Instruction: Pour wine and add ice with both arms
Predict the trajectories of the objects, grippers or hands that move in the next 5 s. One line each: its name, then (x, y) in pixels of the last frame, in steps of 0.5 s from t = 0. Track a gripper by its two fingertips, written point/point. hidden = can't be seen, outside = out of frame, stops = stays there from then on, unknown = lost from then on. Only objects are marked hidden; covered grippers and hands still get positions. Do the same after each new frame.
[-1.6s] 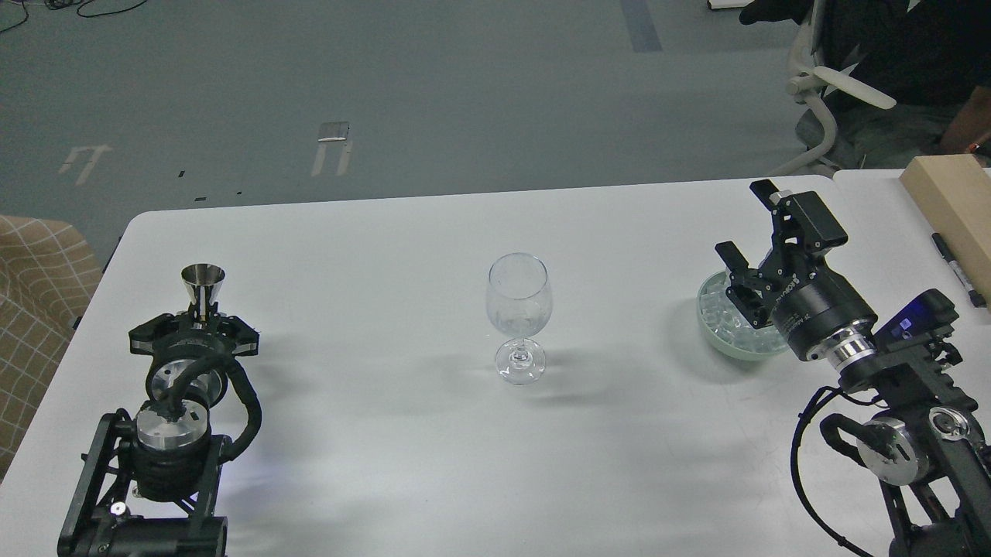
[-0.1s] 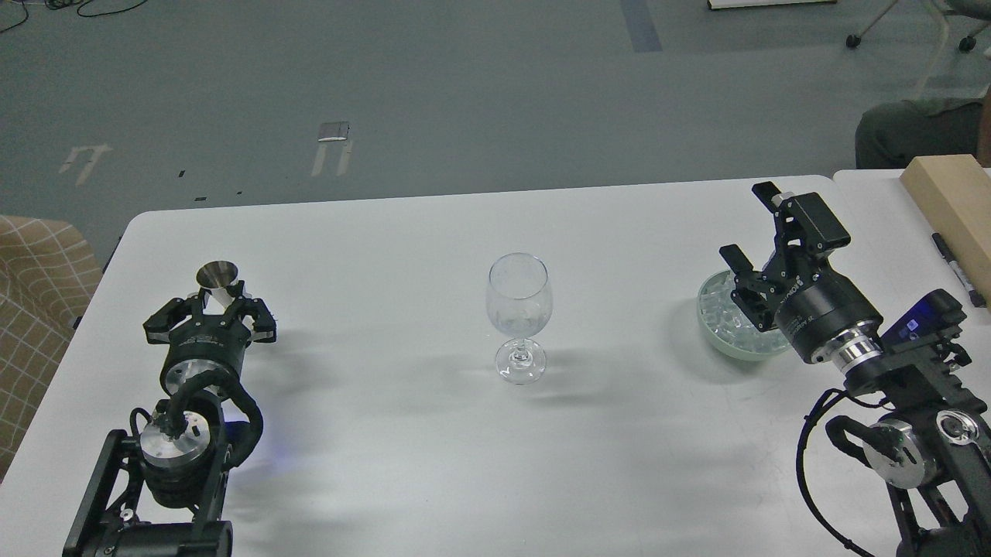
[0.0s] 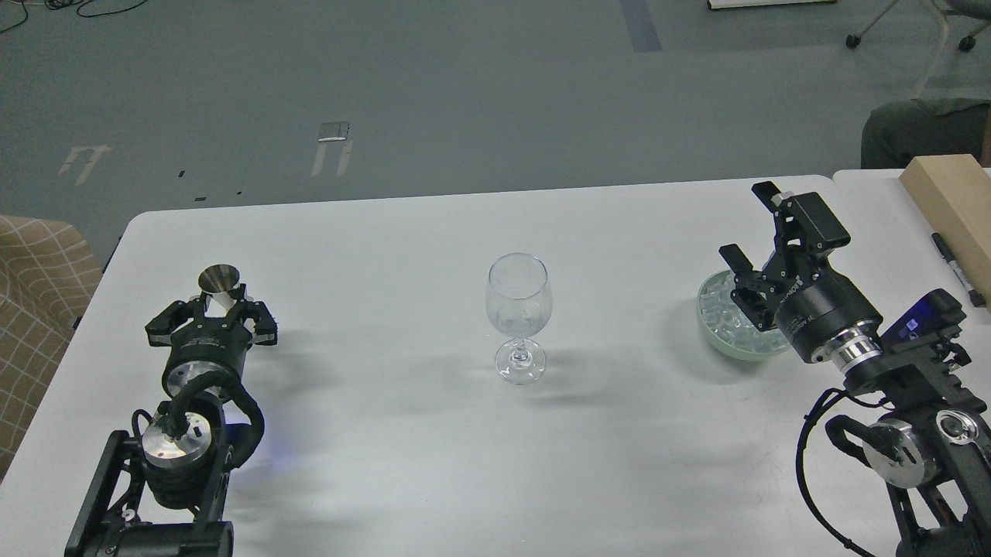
robot's left gripper: (206, 287)/(239, 287) (193, 291)/(250, 291) (184, 294)/(255, 294) (175, 272)/(248, 272) (50, 158)/(146, 179) (60, 8)/(149, 85) (158, 48)/(215, 121) (238, 66)/(308, 130) (259, 66)/(334, 128) (275, 79)/(351, 137) (276, 87)/(350, 144)
robot's right gripper: (756, 188)/(724, 245) (757, 190)/(725, 247) (759, 191)/(727, 248) (759, 186)/(726, 243) (762, 177)/(728, 235) (769, 136)/(730, 198) (804, 97)/(772, 161) (822, 74)/(811, 133) (822, 143)/(868, 156) (774, 223)/(831, 203) (779, 225)/(832, 208)

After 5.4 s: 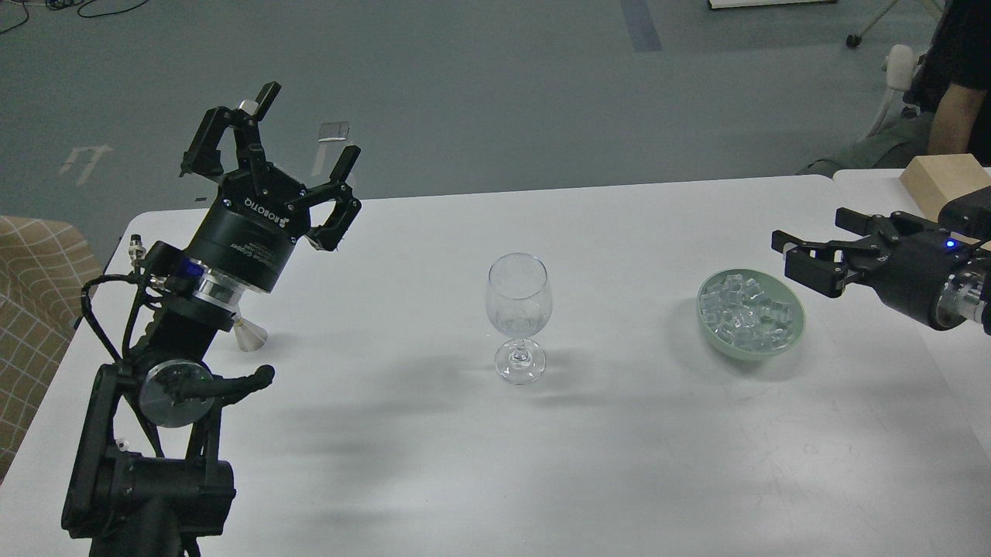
robot's right gripper: (771, 244)/(832, 223) (752, 287)/(797, 267) (751, 297)/(793, 281) (736, 292)/(774, 279) (734, 305)/(769, 294) (729, 302)/(758, 293) (731, 321)/(760, 312) (727, 308)/(756, 299) (727, 307)/(755, 299) (724, 313)/(751, 304) (724, 313)/(746, 306)

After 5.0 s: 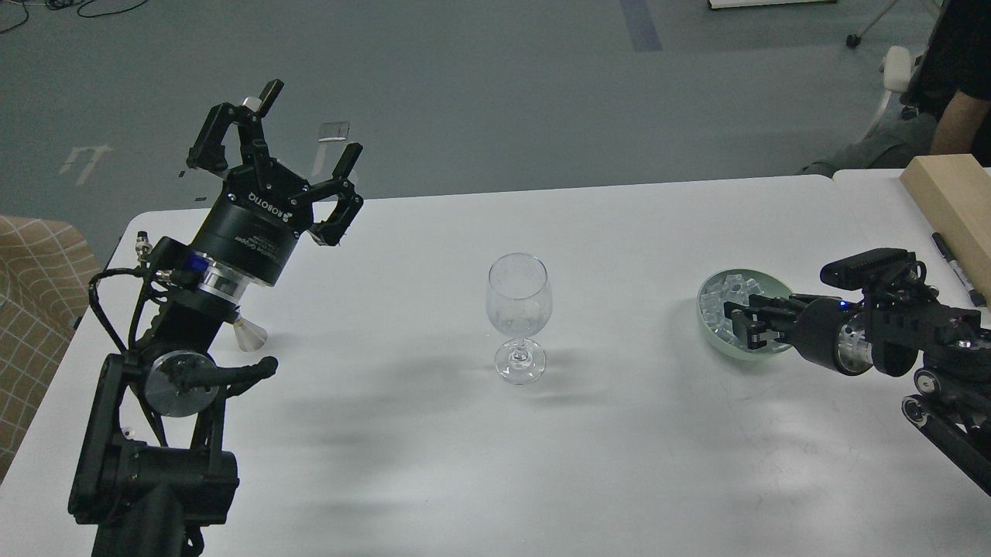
clear ice cube: (737, 316) (737, 316) (737, 316) (736, 305) (720, 248) (696, 169) (536, 176) (496, 181) (541, 207) (538, 244) (536, 253)
robot's right gripper: (724, 313)/(746, 306) (728, 313)/(746, 308) (732, 312)/(741, 310) (736, 302)/(739, 301) (741, 260)/(743, 259) (708, 160)/(711, 159) (509, 171)/(512, 169) (477, 171)/(480, 168) (534, 197)/(537, 194) (530, 236)/(533, 234) (527, 244)/(530, 241)

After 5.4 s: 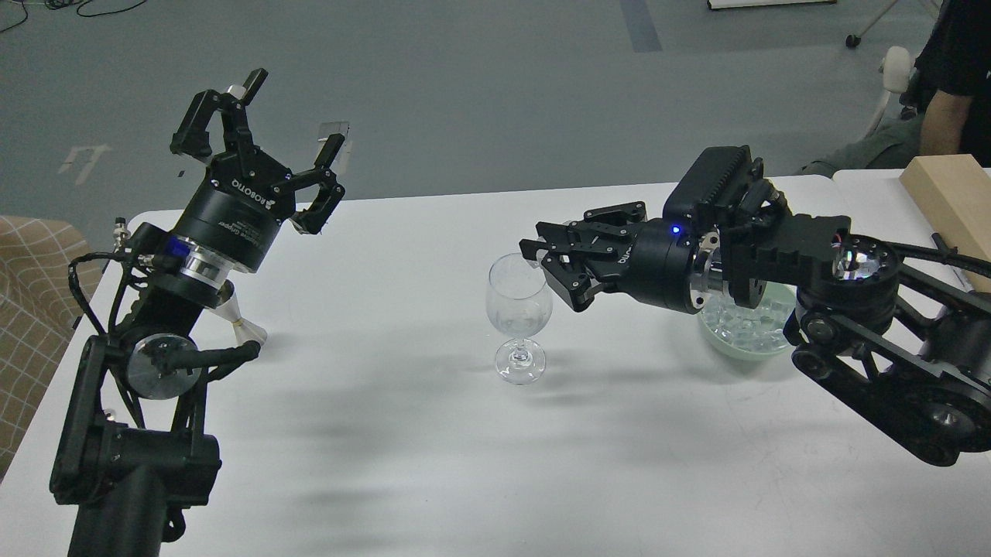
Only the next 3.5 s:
clear ice cube: (534, 260) (521, 260) (515, 263) (518, 319) stops
robot's left gripper: (263, 74)/(334, 132) (255, 71)/(328, 130) (254, 71)/(328, 129) (250, 68)/(324, 127) (249, 68)/(323, 127) (256, 65)/(329, 125) (283, 85)/(351, 143) (266, 83)/(341, 133)
robot's right gripper: (528, 248)/(531, 245) (513, 247)/(516, 243) (505, 252)/(511, 245) (491, 254)/(526, 223) (492, 249)/(542, 208) (571, 61)/(615, 73) (643, 13)/(621, 78) outside/(685, 24)

